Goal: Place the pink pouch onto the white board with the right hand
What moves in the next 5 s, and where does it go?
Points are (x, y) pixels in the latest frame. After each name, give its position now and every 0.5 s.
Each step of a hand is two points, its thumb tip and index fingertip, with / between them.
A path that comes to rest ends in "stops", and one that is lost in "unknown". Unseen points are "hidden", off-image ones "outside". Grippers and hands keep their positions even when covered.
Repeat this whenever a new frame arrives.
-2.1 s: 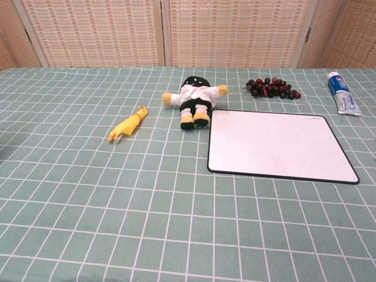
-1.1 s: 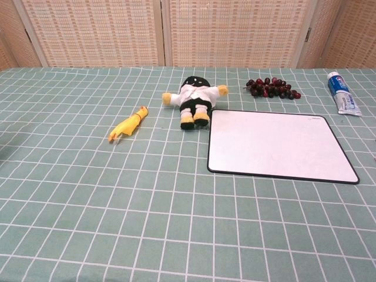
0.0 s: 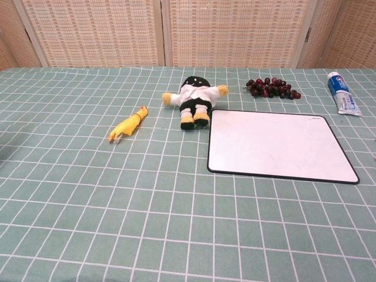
pink patterned pouch: hidden hidden hidden hidden hidden hidden hidden hidden (364, 149) (314, 127) (285, 135)
right robot hand: outside outside outside outside outside outside outside outside outside (329, 136)/(315, 118) (298, 143)/(287, 126)

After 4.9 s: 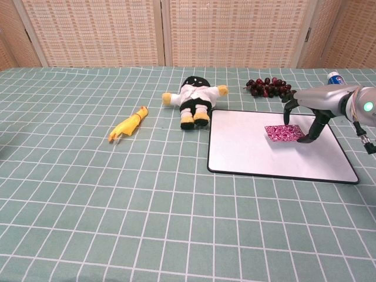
pink patterned pouch: (285, 133) (286, 141) (287, 145) stops
white round magnet: hidden hidden hidden hidden hidden hidden hidden hidden hidden (339, 130) (314, 130)
right robot hand: (298, 140)/(286, 124) (310, 142)/(296, 120) (325, 135)/(307, 108) outside outside outside (375, 146)/(375, 131) (375, 146)/(375, 132) (375, 146)/(375, 132) (355, 140)/(352, 127) (315, 137)/(310, 125)

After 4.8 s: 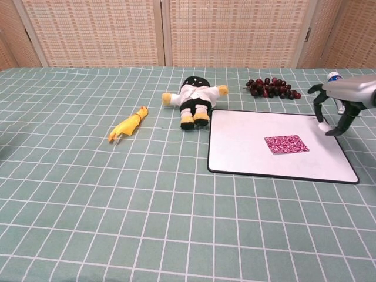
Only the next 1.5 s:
white round magnet: (325, 127) (298, 136) (294, 140) (294, 143)
right robot hand: (327, 134)/(321, 122) (298, 142)/(294, 130) (296, 147)/(290, 135) (311, 142)/(293, 116)

